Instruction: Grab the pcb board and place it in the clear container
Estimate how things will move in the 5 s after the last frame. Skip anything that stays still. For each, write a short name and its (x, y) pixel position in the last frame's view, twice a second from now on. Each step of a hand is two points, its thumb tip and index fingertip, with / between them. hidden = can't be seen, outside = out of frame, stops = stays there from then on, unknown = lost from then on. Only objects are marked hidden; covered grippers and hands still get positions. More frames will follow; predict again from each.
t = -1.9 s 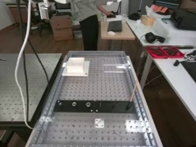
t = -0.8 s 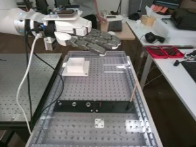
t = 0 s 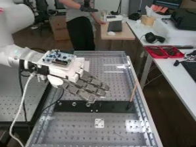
white and gray robot hand: (97, 81)/(109, 90) (100, 91)/(112, 98) (101, 89)/(115, 98) (103, 88)/(119, 98) (104, 87)/(122, 99) (106, 91)/(125, 103) (108, 94)/(128, 107) (110, 97)/(130, 110) (110, 98)/(129, 110) stops
human hand, in black glove on the left: (93, 10)/(98, 11) (96, 13)/(100, 13) (97, 14)/(101, 14) (98, 14)/(102, 15) (99, 15)/(103, 16) (100, 16)/(104, 17) (101, 18)/(105, 19) (102, 19)/(106, 20) stops

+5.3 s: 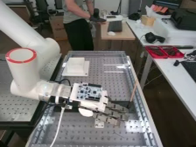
white and gray robot hand: (110, 100)/(128, 112) (111, 101)/(129, 112) (111, 97)/(130, 108) (107, 67)/(129, 70) (109, 44)/(122, 43) (115, 48)/(127, 49) (122, 52)/(132, 54) (124, 53)/(134, 57) (122, 56)/(132, 61) (122, 55)/(132, 60) (120, 42)/(132, 47)
human hand, in black glove on the left: (101, 20)/(106, 21) (102, 20)/(106, 21) (102, 15)/(107, 15) (100, 6)/(104, 5) (102, 6)/(106, 6) (104, 8)/(108, 8) (105, 9)/(109, 9) (105, 10)/(110, 10) (104, 10)/(109, 11) (104, 8)/(108, 9) outside
human hand, bare on the right: (101, 24)/(106, 23) (101, 24)/(106, 23) (101, 24)/(106, 23) (101, 24)/(106, 23) (101, 24)/(106, 23) (101, 24)/(106, 23) (101, 24)/(106, 23) (101, 24)/(106, 23) (103, 22)/(108, 22) (104, 21)/(110, 21) (108, 23)/(114, 23)

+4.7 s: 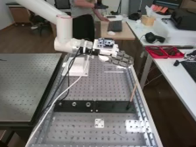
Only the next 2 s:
white and gray robot hand: (123, 53)/(132, 58) (118, 35)/(133, 40) (110, 39)/(123, 45) (112, 35)/(121, 42) (112, 33)/(121, 39)
human hand, bare on the right: (104, 21)/(110, 21) (110, 25)/(116, 24) (110, 26)/(117, 25) (104, 24)/(110, 23) (98, 25)/(103, 25)

